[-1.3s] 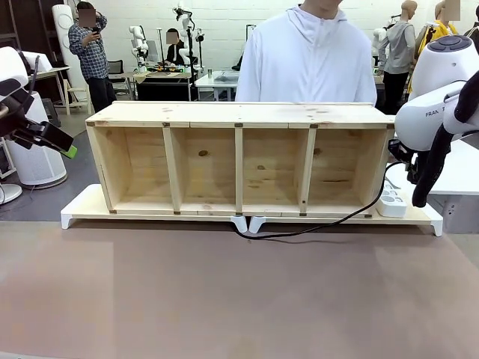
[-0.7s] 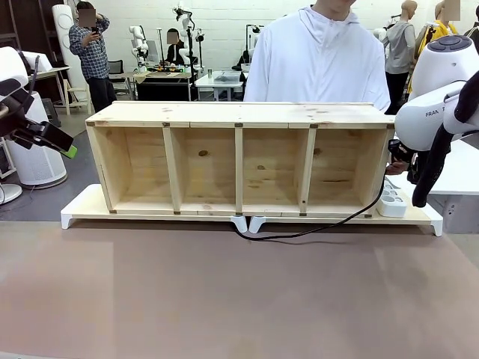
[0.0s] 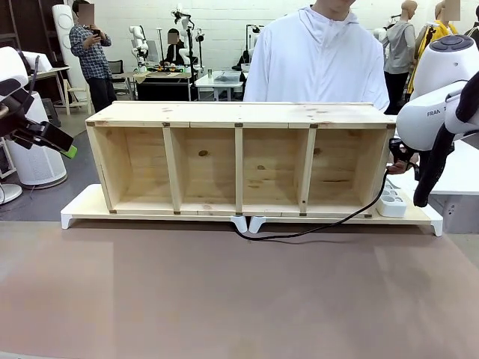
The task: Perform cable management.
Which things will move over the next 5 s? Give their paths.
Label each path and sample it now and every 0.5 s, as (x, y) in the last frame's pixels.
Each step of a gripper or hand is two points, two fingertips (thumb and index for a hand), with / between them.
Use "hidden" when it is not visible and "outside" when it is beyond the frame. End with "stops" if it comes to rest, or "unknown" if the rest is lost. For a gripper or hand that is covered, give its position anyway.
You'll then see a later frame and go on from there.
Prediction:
black power cable: (344, 221) (350, 221) (352, 215) (361, 215) (370, 216) (375, 234) (380, 256) (385, 278) (371, 277) (357, 277) (348, 277)
human hand: (388, 168)/(388, 173) (392, 172)/(396, 177) (403, 172)/(403, 181) (434, 174)/(436, 183) (465, 176)/(469, 184) (460, 174)/(465, 182) (446, 171)/(451, 178) (432, 168)/(438, 175) (406, 167)/(407, 174) (392, 176)/(397, 180) (385, 180)/(391, 183)
robot's right gripper: (422, 169)/(404, 167) (433, 168)/(400, 165) (439, 168)/(402, 165) stops

